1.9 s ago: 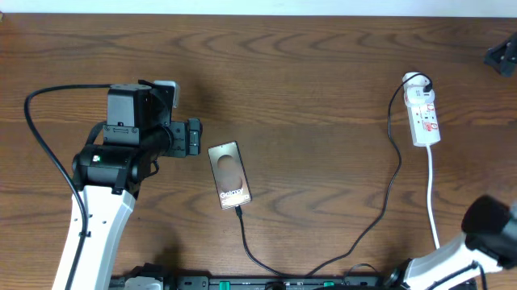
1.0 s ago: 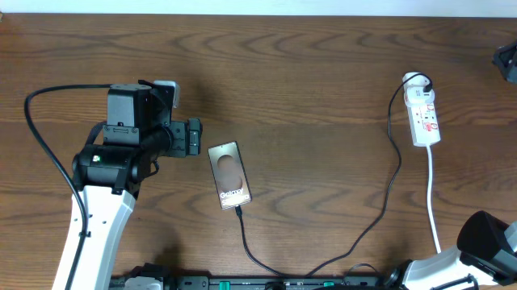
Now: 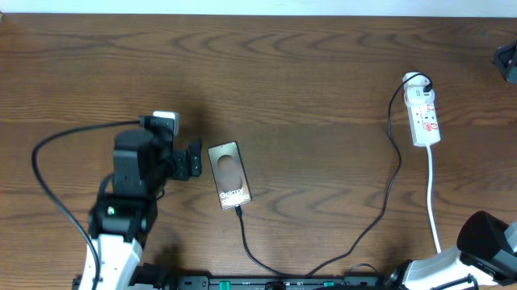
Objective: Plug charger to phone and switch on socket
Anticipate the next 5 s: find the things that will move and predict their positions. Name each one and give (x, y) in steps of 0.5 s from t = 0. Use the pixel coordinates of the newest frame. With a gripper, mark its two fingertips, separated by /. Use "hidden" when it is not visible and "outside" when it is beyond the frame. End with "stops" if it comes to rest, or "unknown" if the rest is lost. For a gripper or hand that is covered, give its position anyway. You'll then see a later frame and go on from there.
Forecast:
robot's left gripper: (163, 136)/(201, 141) (155, 137)/(196, 145) (151, 151)/(192, 159) (145, 159)/(186, 165) (143, 163)/(184, 167) stops
robot's right gripper: (500, 55)/outside (500, 55)/outside (500, 55)/outside (500, 55)/outside (500, 55)/outside (500, 55)/outside (500, 55)/outside (500, 55)/outside (500, 55)/outside (491, 29)/outside (406, 30)/(455, 23)

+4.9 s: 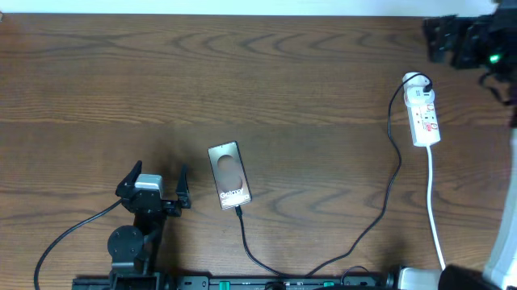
robot's right gripper: (420, 25)/(471, 21) (381, 56)/(429, 43) (373, 101)/(423, 88) (370, 136)/(419, 129) (367, 156)/(413, 151) (365, 167)/(410, 162) (369, 166)/(414, 163) stops

